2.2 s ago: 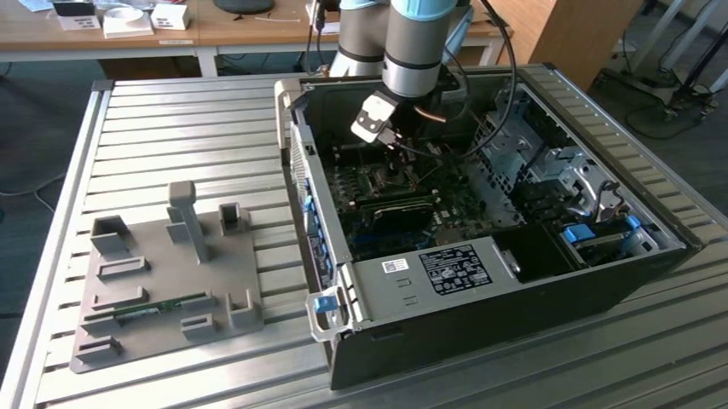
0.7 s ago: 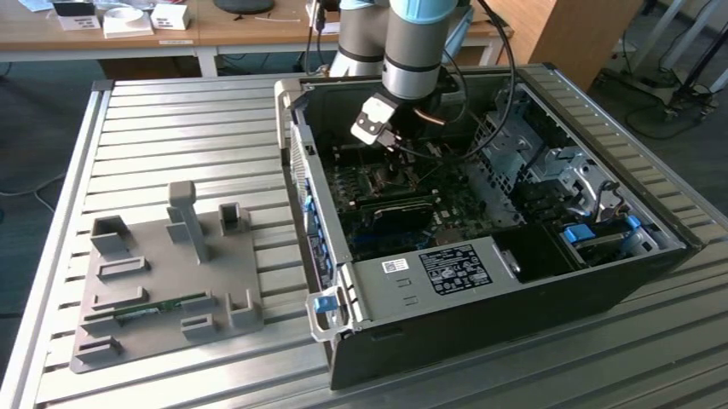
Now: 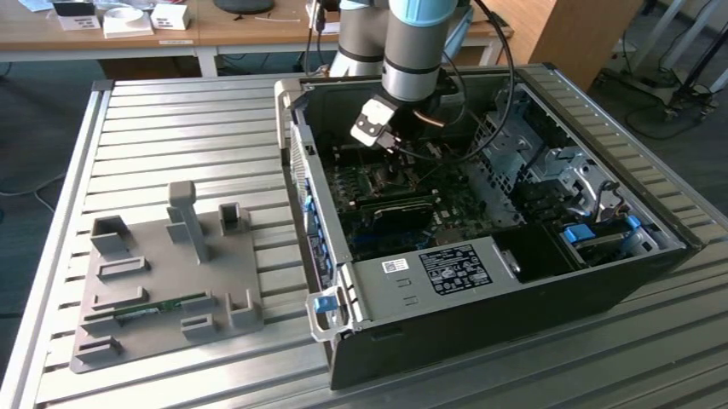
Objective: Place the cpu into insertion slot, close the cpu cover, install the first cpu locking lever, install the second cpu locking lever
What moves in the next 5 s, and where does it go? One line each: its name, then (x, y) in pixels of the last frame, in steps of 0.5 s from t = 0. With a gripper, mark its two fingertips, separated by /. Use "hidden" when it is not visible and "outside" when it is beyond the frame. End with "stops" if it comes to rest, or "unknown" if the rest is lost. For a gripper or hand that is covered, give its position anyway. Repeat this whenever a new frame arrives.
gripper: (395, 176)/(395, 176) (395, 176)/(395, 176) (395, 176)/(395, 176) (395, 174)/(395, 174) (396, 170)/(396, 170) (397, 166)/(397, 166) stops

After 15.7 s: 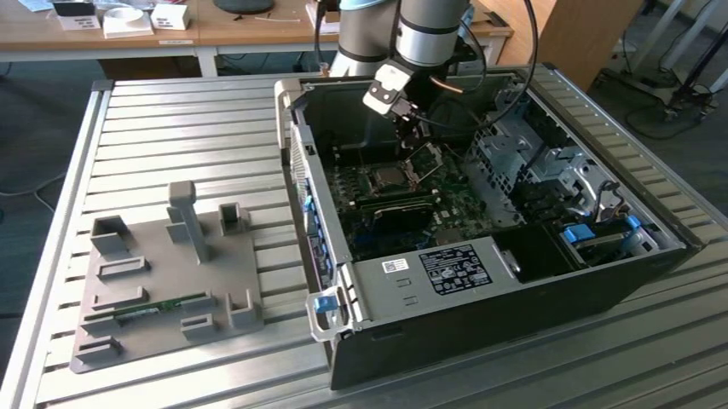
gripper: (406, 154)/(406, 154) (406, 154)/(406, 154) (406, 154)/(406, 153) (406, 154)/(406, 153) (407, 154)/(407, 153) (409, 153)/(409, 153) (410, 153)/(410, 153) (411, 153)/(410, 153) (413, 153)/(413, 152) (418, 152)/(417, 152) (423, 151)/(423, 151)

